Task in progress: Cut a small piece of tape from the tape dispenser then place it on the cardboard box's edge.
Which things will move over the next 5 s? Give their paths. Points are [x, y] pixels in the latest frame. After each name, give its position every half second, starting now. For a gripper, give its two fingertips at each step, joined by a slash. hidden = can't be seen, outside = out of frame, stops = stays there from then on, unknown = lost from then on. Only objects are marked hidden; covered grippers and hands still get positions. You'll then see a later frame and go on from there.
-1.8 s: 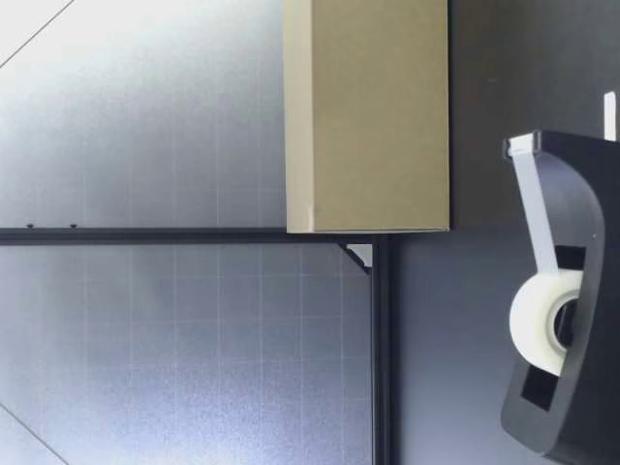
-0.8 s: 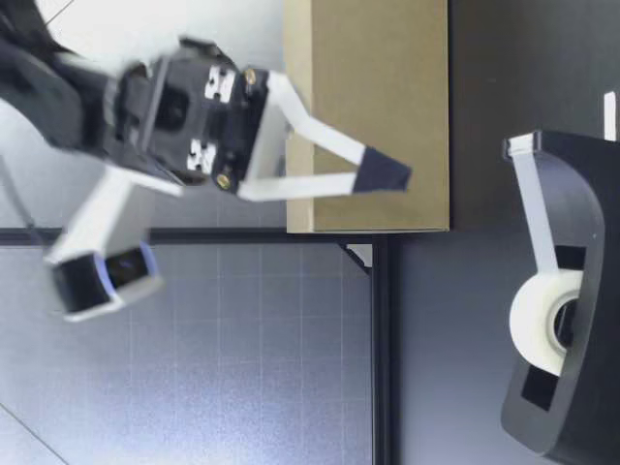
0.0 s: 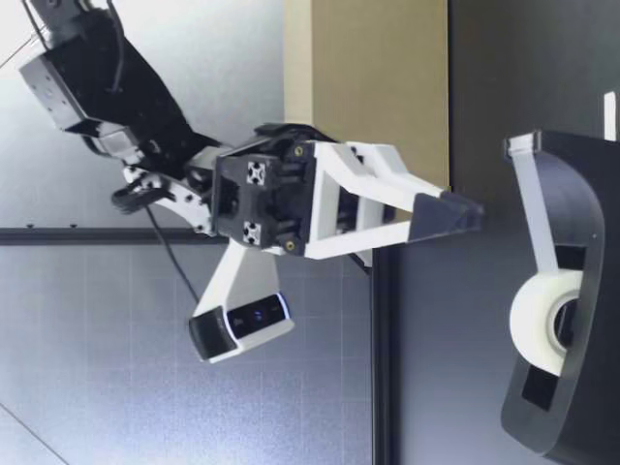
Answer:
small piece of translucent tape: [535, 208] [528, 206] [522, 203] [511, 187] [487, 121] [484, 102] [486, 94] [405, 116] [267, 157] [222, 219] [223, 243]
robot's left gripper: outside outside outside outside outside outside outside [201, 454]/outside [221, 323]/[221, 331] [202, 310]/[198, 316] [204, 302]/[201, 304]
robot's right gripper: [415, 230]/[443, 221] [467, 225]/[494, 217] [472, 218]/[490, 213] [454, 220]/[455, 219] [434, 154]/[435, 154] [453, 110]/[454, 110] [541, 104]/[541, 104] [301, 101]/[301, 101] [201, 157]/[201, 157] [187, 227]/[187, 227] [186, 251]/[186, 251]

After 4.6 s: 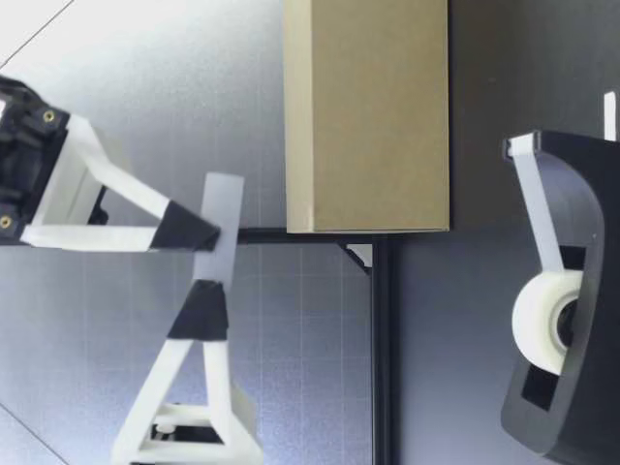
small piece of translucent tape: [218, 232] [224, 245] [223, 247] [233, 261] [240, 258] [266, 246] [296, 232] [310, 224] stops
robot's left gripper: [207, 307]/[203, 312] [204, 302]/[201, 304] [205, 302]/[205, 302] [210, 302]/[210, 302] [236, 291]/[235, 290] [259, 257]/[258, 256] [286, 256]/[285, 256] [303, 255]/[302, 255] [303, 257]/[303, 256] [321, 269]/[287, 245] [302, 287]/[275, 260]
robot's right gripper: [183, 237]/[183, 237] [186, 252]/[186, 252] [184, 253]/[184, 253] [199, 257]/[212, 252] [162, 173]/[172, 162] [183, 167]/[184, 157] [239, 195]/[239, 195] [274, 211]/[274, 210] [291, 221]/[291, 221] [291, 223]/[290, 222] [203, 228]/[203, 228]

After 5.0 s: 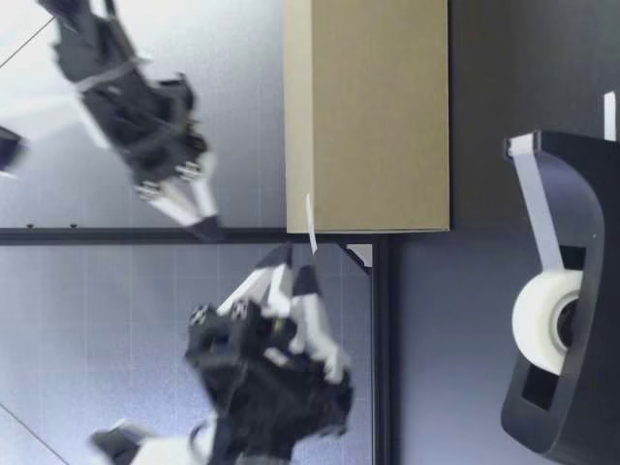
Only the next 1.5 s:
robot's left gripper: [302, 287]/[275, 260] [188, 330]/[175, 322] [148, 334]/[139, 340] [144, 335]/[136, 341]
robot's right gripper: [203, 228]/[203, 228] [111, 181]/[112, 180] [71, 117]/[72, 118] [98, 114]/[99, 114]

